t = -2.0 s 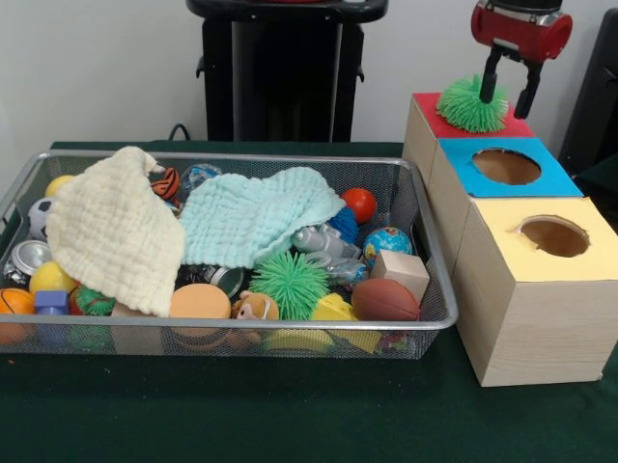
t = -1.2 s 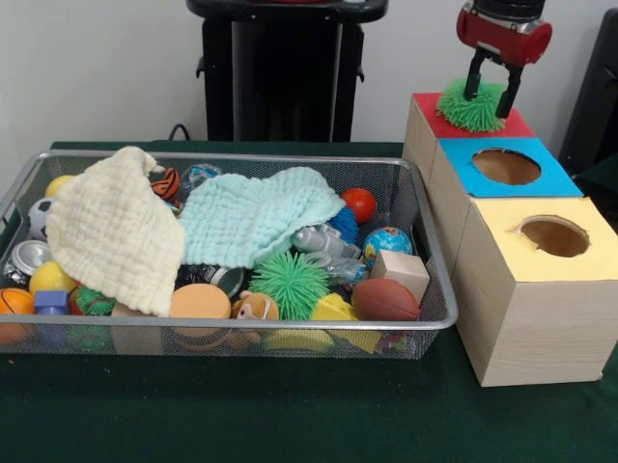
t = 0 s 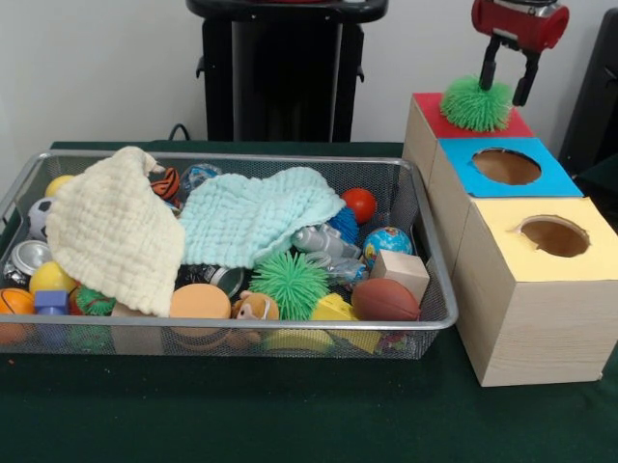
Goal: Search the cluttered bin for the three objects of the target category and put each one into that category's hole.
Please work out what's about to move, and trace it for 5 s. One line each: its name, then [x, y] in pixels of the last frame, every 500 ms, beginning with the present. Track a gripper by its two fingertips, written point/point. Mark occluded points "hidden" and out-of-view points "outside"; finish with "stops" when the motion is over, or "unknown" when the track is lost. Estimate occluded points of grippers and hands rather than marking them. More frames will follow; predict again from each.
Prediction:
green spiky puffer ball: [477, 104] [468, 105] [471, 106] [478, 104] [487, 100] [487, 100] [493, 90] [523, 42] [539, 8] [519, 12] [478, 29]
gripper: [512, 101]/[484, 90] [484, 103]/[459, 91] [450, 123]/[427, 110] [467, 121]/[442, 110] [494, 117]/[469, 107] [480, 112]/[480, 112] [478, 105]/[478, 105] [514, 32]/[514, 32] outside [508, 3]/[508, 3] [453, 21]/[453, 21]

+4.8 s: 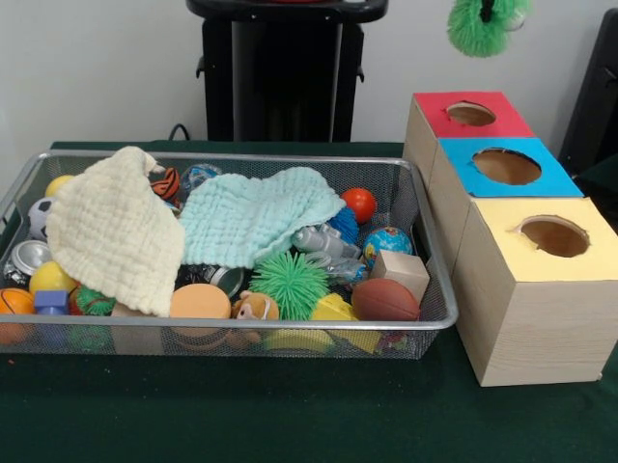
green spiky puffer ball: [487, 18] [459, 52] [437, 88] [413, 110] [400, 123] [399, 132] [394, 134] [392, 136] [380, 195] [376, 215] [376, 215]
small red ball: [357, 205] [357, 205] [357, 205] [357, 205] [357, 205] [357, 205] [357, 205] [357, 205] [347, 204] stops
gripper: [465, 15]/[465, 15] [437, 44]/[437, 44] [422, 86]/[422, 86] [393, 108]/[393, 108] [378, 121]/[378, 121] [381, 130]/[381, 130] [375, 132]/[375, 132] [374, 134]/[374, 134] [387, 144]/[363, 128] [390, 145]/[365, 129] [393, 149]/[369, 133]

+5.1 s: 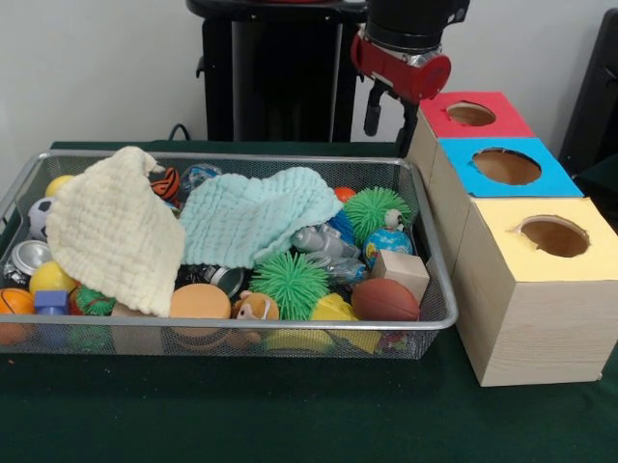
gripper: [392, 150]/[367, 134] [354, 156]/[331, 140] [331, 152]/[308, 135] [340, 139]/[314, 122] [340, 131]/[314, 114] [304, 135]/[279, 118] [289, 152]/[263, 135] [308, 168]/[281, 152] [312, 189]/[284, 173] [293, 192]/[266, 175] [283, 194]/[256, 178]

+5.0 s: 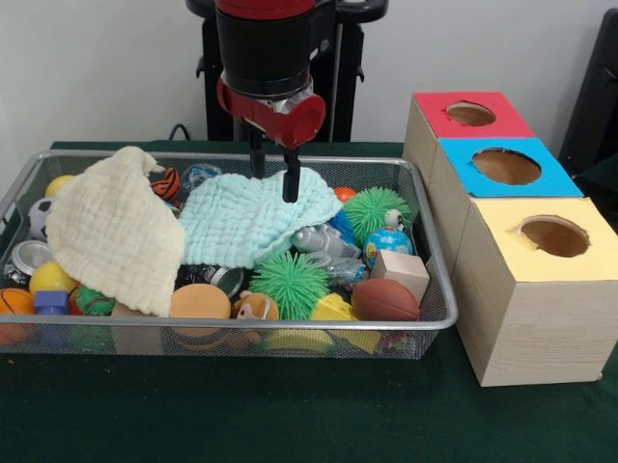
gripper: [283, 194]/[256, 178] [290, 198]/[263, 182] [294, 196]/[267, 180] [302, 186]/[274, 169] [318, 180]/[290, 163] [343, 174]/[315, 158] [350, 177]/[322, 161] [342, 164]/[311, 148] [368, 143]/[334, 127] [401, 147]/[367, 131] [415, 179]/[381, 164]

